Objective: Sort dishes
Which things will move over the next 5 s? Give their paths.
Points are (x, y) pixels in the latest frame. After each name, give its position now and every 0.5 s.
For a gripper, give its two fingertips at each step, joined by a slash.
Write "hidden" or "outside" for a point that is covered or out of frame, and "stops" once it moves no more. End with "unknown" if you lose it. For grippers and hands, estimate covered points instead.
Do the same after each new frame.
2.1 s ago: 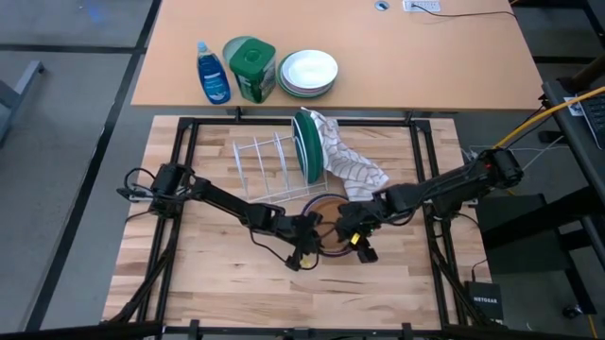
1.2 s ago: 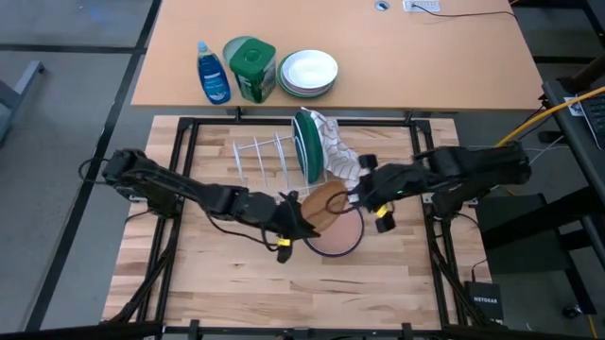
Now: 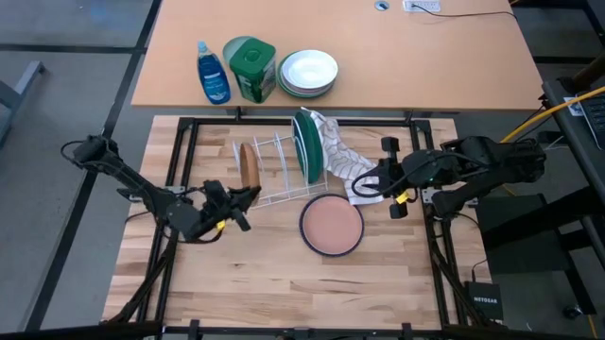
robot's left gripper: (259, 187)/(259, 187) (262, 168)/(262, 168) (260, 168)/(261, 168) (258, 168)/(262, 170) (257, 166)/(262, 168) (254, 165)/(259, 169) (257, 175)/(261, 181) (255, 178)/(260, 184) (256, 190)/(260, 196) (259, 195)/(262, 201) (257, 187)/(260, 193)
robot's right gripper: (363, 185)/(362, 177) (355, 190)/(354, 183) (353, 191)/(352, 184) (353, 191)/(352, 184) (354, 192)/(353, 185) (357, 193)/(356, 186) (357, 193)/(356, 186) (357, 197)/(356, 191) (358, 202)/(357, 195) (355, 215)/(354, 209) (362, 218)/(361, 212)

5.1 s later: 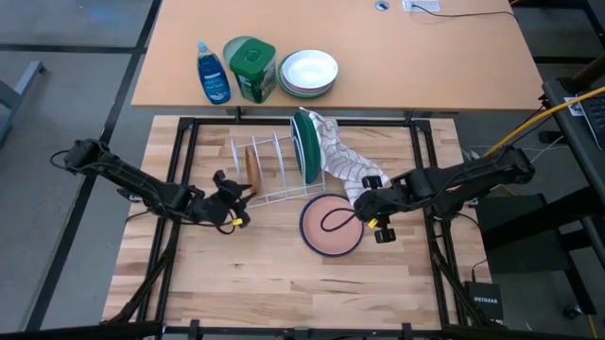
robot's left gripper: (254, 187)/(257, 193) (251, 193)/(255, 199) (282, 218)/(282, 226) (305, 232)/(302, 239) (307, 228)/(304, 234) (306, 228)/(302, 234) (307, 223)/(303, 229) (307, 224)/(303, 229) (308, 225)/(303, 229) (305, 232)/(304, 233) (307, 237)/(307, 237)
robot's right gripper: (363, 219)/(361, 213) (362, 219)/(361, 213) (347, 225)/(346, 219) (353, 231)/(353, 226) (350, 232)/(350, 226) stops

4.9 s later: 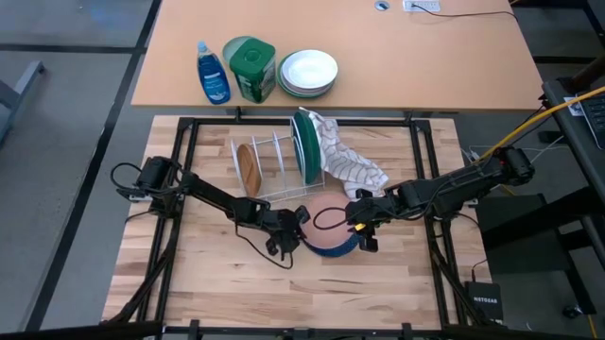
pink plate: (329, 220) (326, 210) (323, 193) (298, 153) (281, 145) (273, 149) (272, 156) (271, 162) stops
robot's left gripper: (306, 237)/(305, 237) (312, 234)/(312, 234) (313, 221)/(313, 221) (292, 172)/(292, 172) (281, 160)/(281, 160) (280, 161)/(280, 161) (279, 170)/(280, 170) (277, 178)/(280, 180) (279, 199)/(282, 205) (301, 220)/(300, 227) (302, 233)/(298, 238)
robot's right gripper: (348, 231)/(348, 225) (349, 220)/(349, 214) (362, 188)/(363, 181) (370, 180)/(371, 174) (367, 183)/(368, 177) (363, 185)/(364, 179) (360, 189)/(360, 183) (357, 192)/(358, 185) (359, 198)/(360, 192) (369, 206)/(372, 202) (366, 214)/(369, 211)

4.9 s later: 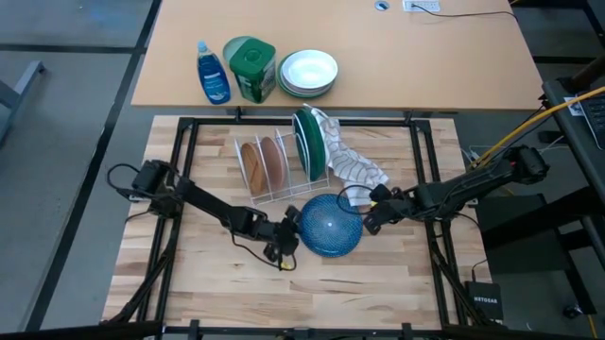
blue patterned plate: (331, 225) (329, 224) (326, 223) (323, 224) (325, 225) (314, 212) (300, 194) (286, 177) (274, 155) (270, 140) (270, 138)
robot's left gripper: (302, 233)/(299, 238) (304, 226)/(301, 231) (305, 221)/(302, 225) (311, 220)/(308, 224) (310, 225)/(309, 227) (309, 220)/(309, 223) (299, 209)/(300, 211) (282, 188)/(283, 189) (272, 165)/(273, 165) (271, 147)/(272, 146) (271, 143)/(272, 142)
robot's right gripper: (367, 213)/(370, 210) (363, 216)/(367, 213) (356, 222)/(360, 219) (352, 228)/(355, 225) (352, 228)/(354, 225) (353, 218)/(355, 214) (356, 209)/(358, 204) (356, 208)/(358, 204) (356, 207)/(357, 202) (356, 207)/(357, 202) (356, 200)/(358, 196)

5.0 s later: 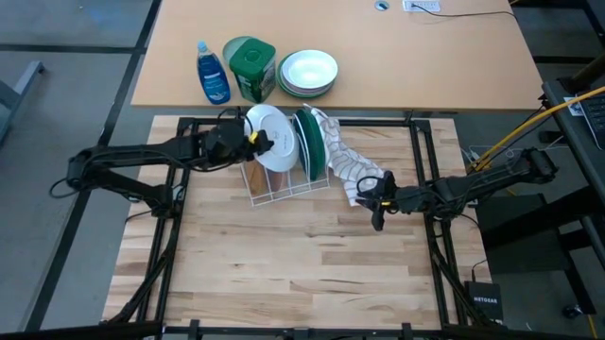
blue patterned plate: (270, 138) (274, 142) (277, 145) (281, 149) (284, 150) stops
robot's left gripper: (271, 143)/(272, 142) (275, 148)/(276, 147) (278, 151)/(280, 151) (279, 154)/(281, 153) (278, 154)/(281, 153) (278, 153)/(280, 153) (282, 158)/(282, 158) (283, 157)/(283, 157) (275, 147)/(275, 147) (266, 133)/(266, 133) (271, 134)/(271, 134)
robot's right gripper: (356, 200)/(358, 196) (339, 196)/(342, 191) (319, 197)/(321, 193) (298, 191)/(301, 187) (290, 185)/(293, 181) stops

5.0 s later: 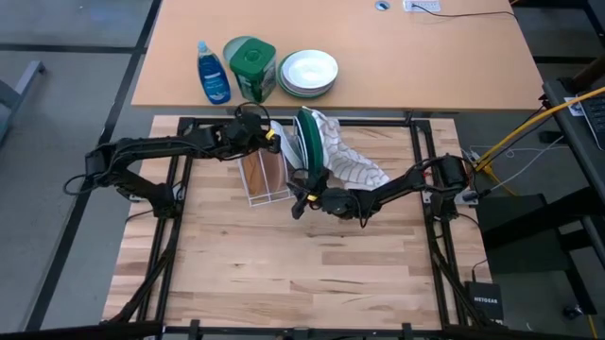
robot's left gripper: (271, 134)/(271, 134) (280, 130)/(280, 130) (284, 126)/(284, 126) (291, 130)/(291, 130) (286, 123)/(287, 123) (238, 120)/(238, 120) (233, 158)/(233, 158) (231, 160)/(231, 160) (222, 159)/(222, 159) (229, 168)/(229, 168) (230, 171)/(230, 171)
robot's right gripper: (288, 182)/(291, 178) (287, 181)/(290, 177) (287, 181)/(290, 177) (286, 182)/(289, 178) (288, 180)/(292, 176) (330, 171)/(332, 166) (369, 177)/(371, 173) (381, 178)/(383, 175) (393, 178)/(395, 175) (392, 181)/(394, 178) (390, 184)/(392, 180)

